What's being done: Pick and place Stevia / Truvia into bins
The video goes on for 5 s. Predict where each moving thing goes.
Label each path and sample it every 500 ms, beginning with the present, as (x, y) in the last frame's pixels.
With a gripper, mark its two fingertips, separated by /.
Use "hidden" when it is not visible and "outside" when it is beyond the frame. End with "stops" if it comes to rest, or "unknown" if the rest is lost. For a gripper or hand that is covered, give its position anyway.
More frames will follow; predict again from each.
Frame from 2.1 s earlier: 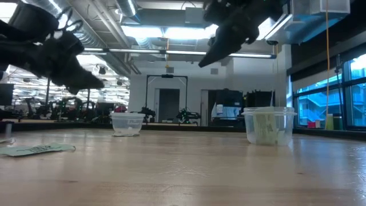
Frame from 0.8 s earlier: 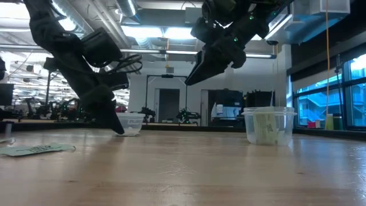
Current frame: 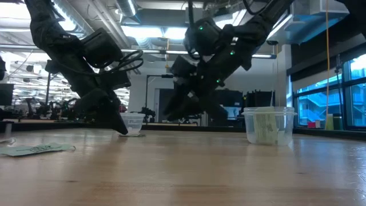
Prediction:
green sweetener packet: (132, 136) (144, 136) (155, 136) (155, 136) (155, 136) (155, 135) (182, 122) (226, 100) (270, 78) (271, 100) (272, 118)
robot's left gripper: (128, 131)/(128, 131) (139, 136)/(139, 136) (147, 137)/(147, 137) (146, 138)/(146, 138) (146, 138)/(146, 138) (147, 137)/(147, 137) (149, 107)/(148, 108) (146, 94)/(145, 94) stops
robot's right gripper: (168, 119)/(164, 113) (160, 117)/(157, 111) (170, 127)/(166, 121) (169, 138)/(165, 132) (168, 138)/(166, 134) (168, 136)/(167, 136) (175, 122)/(175, 122) (225, 68)/(225, 68) (275, 67)/(275, 67) (276, 99)/(276, 99) (272, 103)/(272, 104)

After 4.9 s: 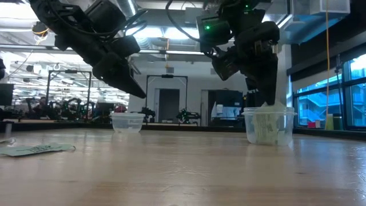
green sweetener packet: (272, 117) (272, 121) (271, 127) stops
green sweetener packet: (35, 149) (35, 149) (35, 149) (35, 149) (35, 149) (35, 149) (41, 149) (70, 146) (119, 140) (133, 138) (137, 138)
robot's left gripper: (145, 95)/(144, 95) (145, 95)/(144, 95) (138, 96)/(136, 97) (100, 72)/(93, 69) (63, 99)/(63, 99) (36, 115)/(36, 115) (23, 150)/(22, 150) (74, 155)/(74, 155) (117, 145)/(117, 145) (124, 144)/(124, 144) (126, 142)/(126, 142)
robot's right gripper: (272, 103)/(272, 103) (272, 100)/(271, 103) (241, 81)/(239, 85) (203, 77)/(200, 80) (191, 81)/(190, 83) (193, 81)/(191, 84) (193, 81)/(191, 84) (182, 84)/(182, 87) (178, 81)/(179, 86) (179, 82)/(182, 90) (172, 90)/(177, 101)

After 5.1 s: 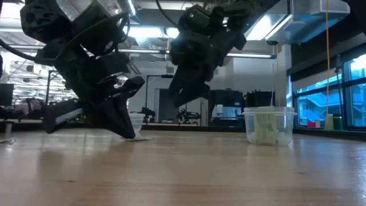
green sweetener packet: (137, 138) (141, 138) (143, 138) (148, 138) (153, 138) (158, 138) (161, 137) (161, 137) (161, 137) (161, 137) (174, 120)
robot's left gripper: (129, 141)/(129, 141) (136, 137)/(136, 137) (140, 135)/(139, 135) (142, 134)/(142, 134) (144, 135)/(144, 135) (152, 145)/(152, 145) (151, 145)/(151, 145) (152, 145)/(151, 145) (152, 144)/(152, 145) (155, 141)/(152, 144) (153, 108)/(149, 111)
robot's right gripper: (170, 94)/(175, 105) (160, 110)/(169, 122) (153, 126)/(163, 138) (151, 125)/(161, 138) (150, 124)/(161, 138) (154, 126)/(163, 140) (163, 132)/(170, 143) (164, 134)/(168, 141) (165, 136)/(167, 139) (165, 137)/(166, 138) (173, 116)/(173, 116)

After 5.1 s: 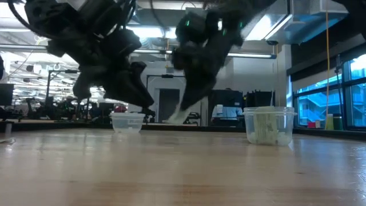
green sweetener packet: (177, 116) (246, 88) (260, 107) (270, 123) (269, 126) stops
pale green sweetener packet: (2, 141) (2, 141) (2, 141) (2, 141) (2, 141) (2, 141) (2, 141) (2, 141) (12, 139) (66, 137) (122, 136)
robot's left gripper: (152, 101)/(149, 103) (151, 103)/(148, 104) (152, 103)/(149, 104) (151, 103)/(150, 105) (142, 104)/(139, 106) (86, 96)/(82, 95) outside outside outside (57, 138)/(57, 138) (109, 138)/(109, 138)
robot's right gripper: (183, 107)/(183, 107) (248, 80)/(248, 80) (269, 102)/(269, 102) (269, 112)/(269, 113) (261, 97)/(262, 98) (195, 72)/(196, 74) (187, 69)/(188, 70) (186, 68)/(187, 70) (185, 72)/(186, 73) (175, 95)/(174, 92) (168, 93)/(164, 89)

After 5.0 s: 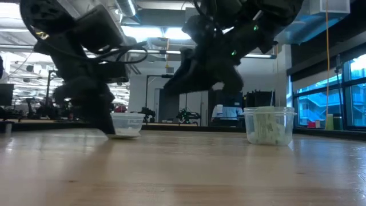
pale green sweetener packet: (122, 136) (135, 136) (138, 136) (139, 136) (139, 137) (140, 137) (154, 121) (214, 78) (253, 84) (273, 105) (270, 114)
robot's left gripper: (109, 138)/(109, 138) (123, 139)/(123, 139) (126, 138)/(125, 138) (126, 137)/(126, 137) (127, 136)/(127, 136) (128, 136)/(128, 136) (131, 125)/(130, 126) (135, 108)/(133, 109) stops
robot's right gripper: (168, 93)/(164, 89) (157, 129)/(153, 121) (157, 140)/(152, 131) (161, 140)/(155, 132) (157, 145)/(151, 138) (155, 143)/(154, 143) (158, 120)/(158, 120) (219, 61)/(219, 61) (265, 64)/(265, 64) (272, 90)/(272, 90) (268, 98)/(268, 99)

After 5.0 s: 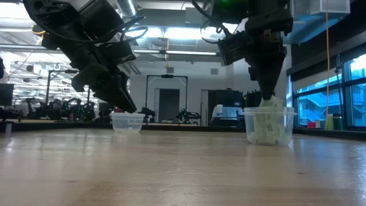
pale green sweetener packet: (270, 114) (265, 119) stops
green sweetener packet: hidden hidden hidden hidden hidden hidden hidden hidden (30, 160) (147, 141) (155, 139)
robot's left gripper: (135, 108)/(134, 109) (136, 108)/(134, 109) (112, 89)/(109, 89) (40, 60)/(40, 60) (13, 47)/(13, 47) outside outside outside (30, 174)/(30, 174) (136, 149)/(136, 149) (147, 146)/(147, 146)
robot's right gripper: (268, 98)/(268, 99) (271, 97)/(269, 100) (220, 85)/(217, 87) (187, 69)/(185, 71) (187, 69)/(185, 71) (188, 70)/(186, 72) (188, 69)/(186, 71) (188, 70)/(186, 72) (198, 77)/(197, 79) (206, 86)/(204, 88) (213, 101)/(208, 101)

